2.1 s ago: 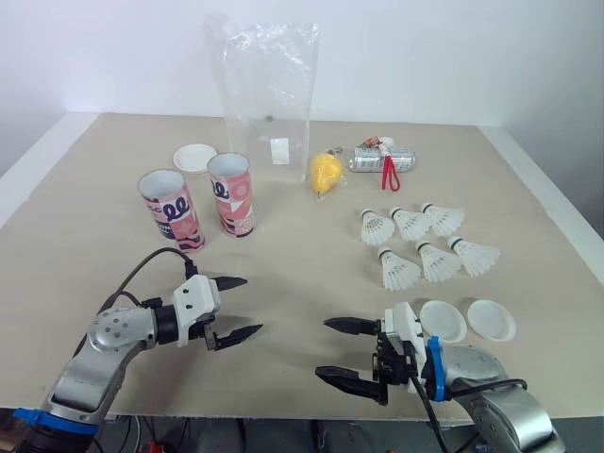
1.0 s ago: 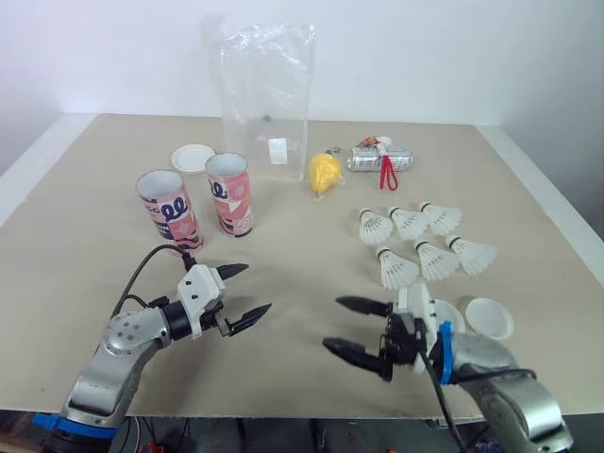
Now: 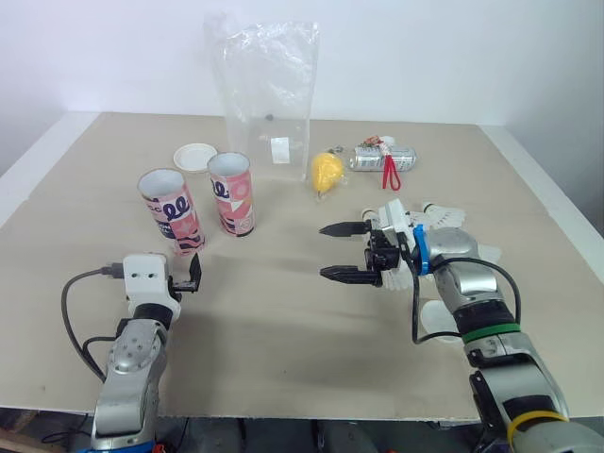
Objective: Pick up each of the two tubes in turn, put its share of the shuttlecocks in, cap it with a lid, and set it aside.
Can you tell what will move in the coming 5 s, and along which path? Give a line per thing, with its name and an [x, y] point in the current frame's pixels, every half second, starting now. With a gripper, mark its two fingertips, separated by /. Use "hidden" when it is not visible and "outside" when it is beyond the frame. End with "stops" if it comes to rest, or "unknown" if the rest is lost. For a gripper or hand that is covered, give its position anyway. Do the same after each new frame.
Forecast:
pink patterned tube: [173, 211] [173, 208] [174, 204] [196, 215] [231, 235] [267, 255] [286, 260] [298, 260] [308, 260] stops
white shuttlecock: [397, 269] [398, 269] [399, 269] [400, 269] [401, 270] [402, 270] [403, 270] [404, 271] [405, 272] [396, 264] [384, 248]
left gripper: [144, 257]/[197, 252] [153, 244]/[203, 241] [162, 232]/[209, 229] [187, 235]/[223, 240] [221, 248]/[242, 266] [255, 262]/[260, 291] [270, 264]/[271, 296] [278, 263]/[278, 294] [285, 262]/[284, 293] stops
right gripper: [319, 231]/[319, 273] [320, 227]/[319, 268] [321, 223]/[319, 264] [338, 228]/[328, 264] [364, 239]/[342, 268] [391, 249]/[357, 271] [399, 258]/[362, 272] [400, 266]/[362, 272] [401, 272]/[362, 271] [392, 268]/[372, 267] [386, 259]/[378, 260]

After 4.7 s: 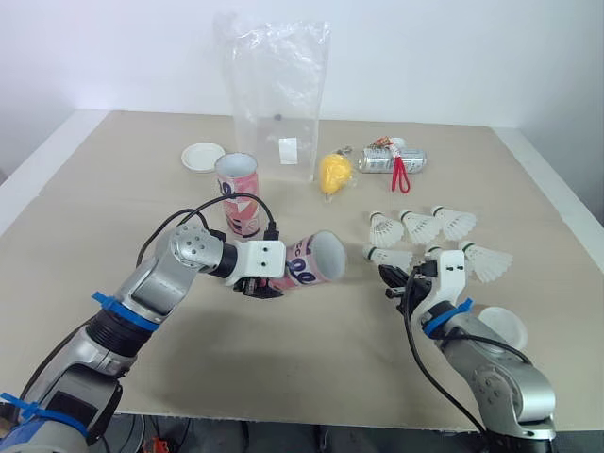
pink patterned tube: [307, 261] [305, 256] [308, 252] [311, 250] [308, 251] [305, 251] [306, 252] [305, 252] [306, 251] [308, 250] [311, 250]
white shuttlecock: [390, 259] [380, 242] [361, 229] hidden hidden hidden hidden hidden hidden hidden hidden
white shuttlecock: [384, 229] [384, 229] [388, 230] [391, 230] [388, 230] [384, 229] [383, 229] [377, 219] [374, 205] [372, 192] [348, 225]
right gripper: [385, 266]/[378, 266] [386, 254]/[377, 256] [373, 242]/[364, 248] [361, 215]/[351, 258] [371, 216]/[348, 253] [384, 229]/[349, 237] [381, 223]/[349, 229] [369, 219]/[357, 221] [372, 214]/[367, 217] [380, 210]/[376, 213] [362, 235]/[353, 244]

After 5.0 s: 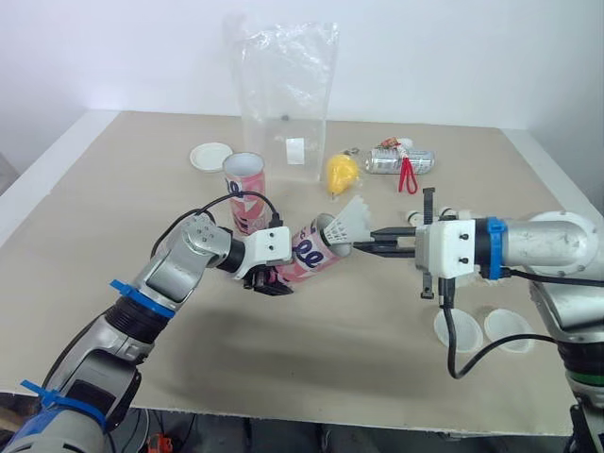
pink patterned tube: [311, 250] [312, 249] [322, 255] [330, 260] [335, 260] [334, 260] [333, 260] [331, 260] [332, 258] stops
white shuttlecock: [455, 268] [457, 269] [457, 269] [457, 269] [458, 270] [456, 268] [452, 255] [447, 233] [410, 237] [372, 242] [349, 244]
left gripper: [293, 261]/[294, 292] [293, 261]/[294, 293] [302, 266]/[300, 297] [310, 269]/[306, 300] stops
right gripper: [362, 235]/[353, 244] [386, 191]/[374, 250] [435, 244]/[406, 275] [470, 283]/[428, 292] [453, 272]/[413, 277] [451, 267]/[418, 267] [441, 260]/[434, 261] [438, 238]/[433, 245] [411, 222]/[411, 252] [383, 205]/[389, 259] [361, 204]/[368, 263]

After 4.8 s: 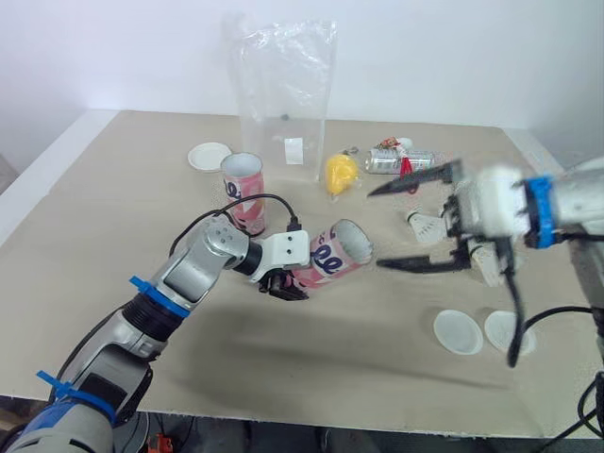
pink patterned tube: [332, 255] [332, 255] [332, 255] [331, 255] [331, 255] [334, 254] [338, 254] [346, 262] [349, 272] stops
white shuttlecock: [349, 244] hidden hidden hidden hidden hidden [342, 246] [348, 251] [352, 262] stops
left gripper: [311, 266]/[310, 297] [311, 266]/[310, 297] [311, 266]/[310, 297] [310, 266]/[309, 296] [310, 265]/[308, 296] [315, 266]/[315, 297] [328, 267]/[333, 298] [351, 271]/[360, 303] [352, 279]/[358, 313] stops
right gripper: [367, 195]/[376, 263] [351, 217]/[358, 262] [335, 238]/[340, 261] [321, 255]/[324, 260] [321, 251]/[324, 257] [357, 226]/[359, 232] [417, 222]/[415, 233] [462, 289]/[455, 311] [468, 281]/[458, 321] [459, 291]/[453, 325] [453, 301]/[451, 319]

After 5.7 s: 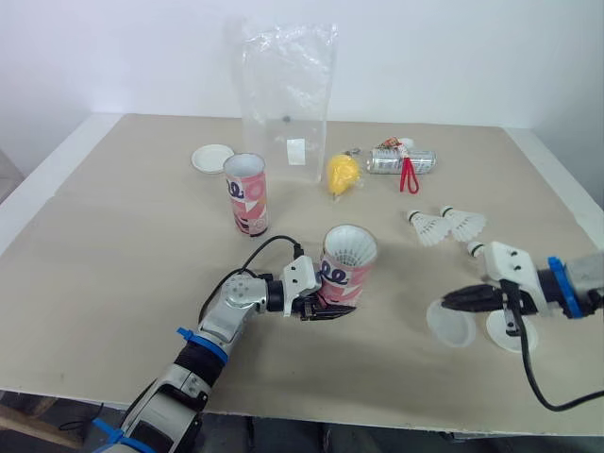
white plastic lid: [451, 323] [392, 268] [365, 240] [361, 238] [358, 241] [356, 242] stops
right gripper: [443, 298]/[441, 304] [377, 240]/[378, 247] [347, 214]/[349, 221] [342, 215]/[344, 222] [338, 219]/[340, 226] [338, 221]/[339, 227] [340, 221]/[341, 227] [341, 222]/[342, 227] [341, 225]/[341, 231] [337, 234]/[337, 239] [337, 236]/[338, 241]

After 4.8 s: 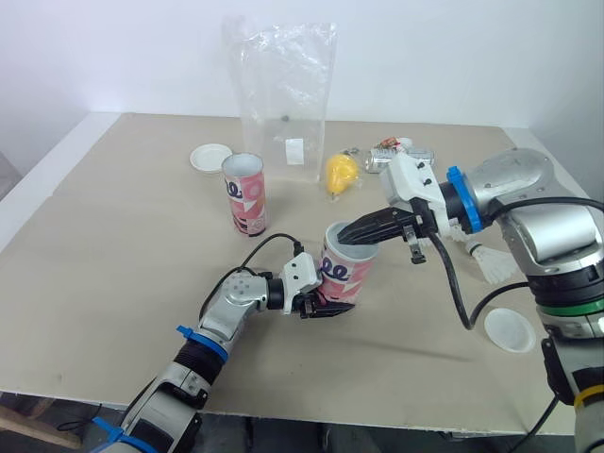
pink patterned tube: [346, 264] [345, 264] [343, 264] [343, 264] [343, 266] [343, 266] [333, 270] [330, 270] [322, 269] [331, 263] [374, 245]
white plastic lid: [351, 242] [349, 241] [348, 241] [348, 241] [352, 243] [352, 245] [337, 250] [334, 251] [323, 250] [335, 241] [386, 217]
left gripper: [348, 272]/[356, 305] [347, 272]/[354, 305] [345, 272]/[352, 305] [343, 272]/[351, 305] [334, 266]/[344, 310] [307, 268]/[316, 310] [293, 273]/[304, 316] [289, 273]/[301, 316] [289, 273]/[300, 316] [292, 273]/[303, 316] [299, 274]/[309, 317]
right gripper: [337, 236]/[338, 241] [335, 236]/[336, 242] [358, 228]/[359, 233] [399, 214]/[398, 218] [377, 269]/[366, 310] [345, 276]/[336, 314] [332, 277]/[320, 318] [321, 278]/[307, 317] [310, 278]/[297, 312] [318, 270]/[304, 301] [352, 250]/[332, 277]

